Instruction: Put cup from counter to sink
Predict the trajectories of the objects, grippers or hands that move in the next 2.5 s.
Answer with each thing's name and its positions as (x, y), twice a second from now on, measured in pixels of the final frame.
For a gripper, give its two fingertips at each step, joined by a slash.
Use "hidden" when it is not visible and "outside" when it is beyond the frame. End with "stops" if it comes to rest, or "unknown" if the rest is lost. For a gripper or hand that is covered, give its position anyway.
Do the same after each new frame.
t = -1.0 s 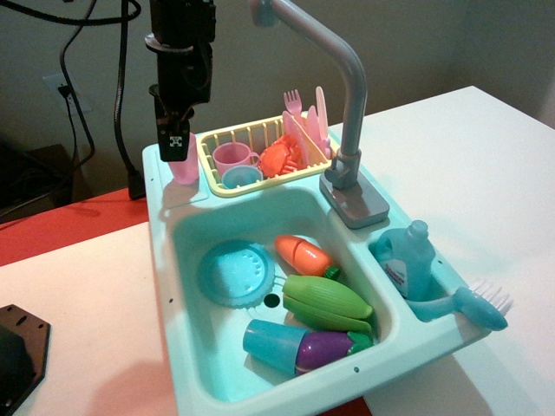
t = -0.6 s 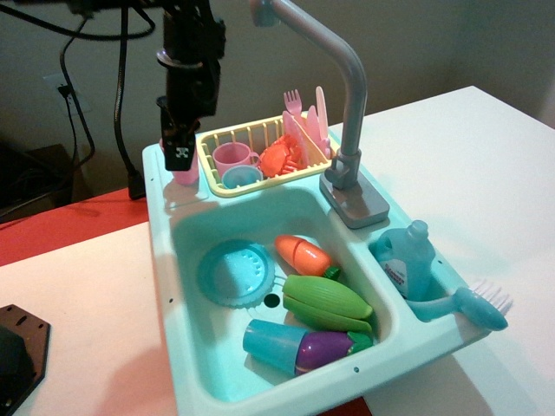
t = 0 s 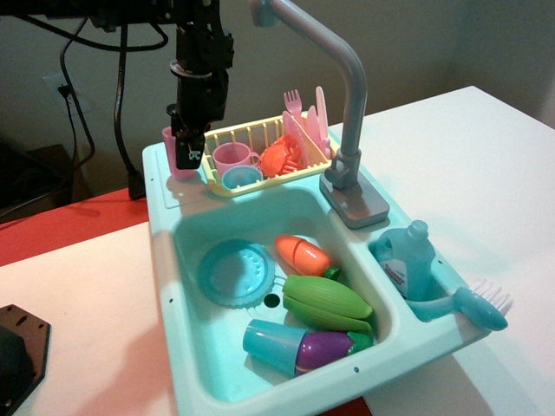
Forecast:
pink plastic cup: (179, 153) (186, 154) (213, 167) (240, 181) (258, 213) (274, 249)
black robot gripper: (187, 167)/(187, 146) (190, 170)/(191, 148) (215, 185)/(215, 162) (240, 199)/(240, 175) (261, 239)/(257, 212) (281, 285)/(273, 256)

